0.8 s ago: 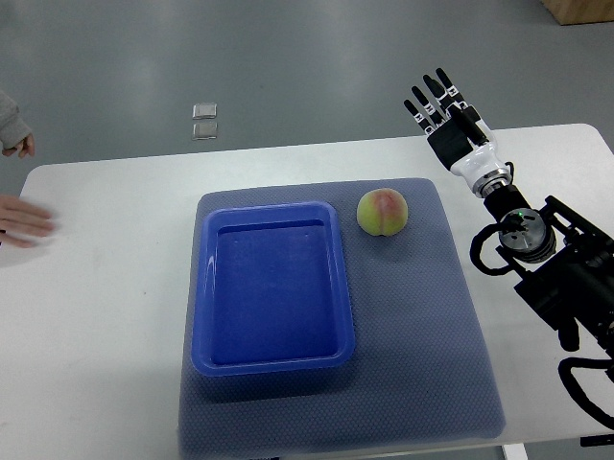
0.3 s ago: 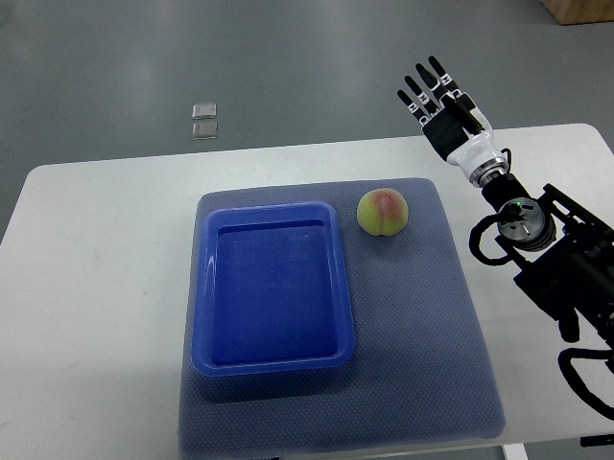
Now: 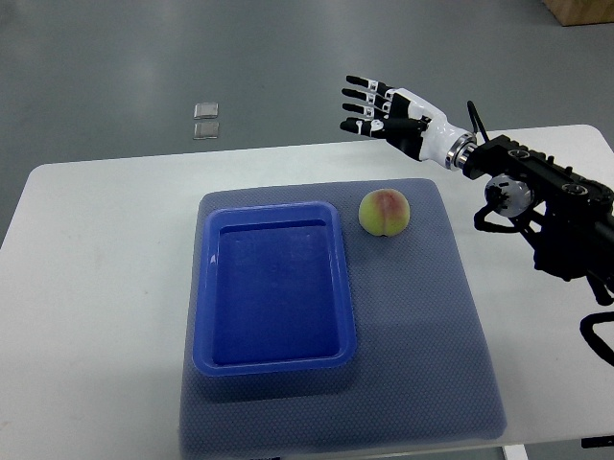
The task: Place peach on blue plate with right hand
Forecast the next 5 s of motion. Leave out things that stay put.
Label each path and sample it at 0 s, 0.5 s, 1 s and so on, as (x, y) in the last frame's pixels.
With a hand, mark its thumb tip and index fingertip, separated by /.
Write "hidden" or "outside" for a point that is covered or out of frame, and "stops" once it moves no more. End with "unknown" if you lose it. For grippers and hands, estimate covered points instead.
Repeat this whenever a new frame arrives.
yellow-red peach: (383, 212) (383, 212) (382, 212) (382, 207) (388, 161) (359, 112) (273, 181) (263, 243) (277, 262) (277, 269) (277, 269)
right robot hand: (342, 126)/(347, 79) (409, 189)/(369, 146) (399, 220)/(360, 178) (391, 231)/(358, 193) (396, 184)/(363, 150) (371, 138)/(327, 101) (285, 206)/(244, 170) (272, 265)/(237, 232) (283, 277)/(246, 239) (286, 259)/(244, 213) (329, 124)/(325, 72)

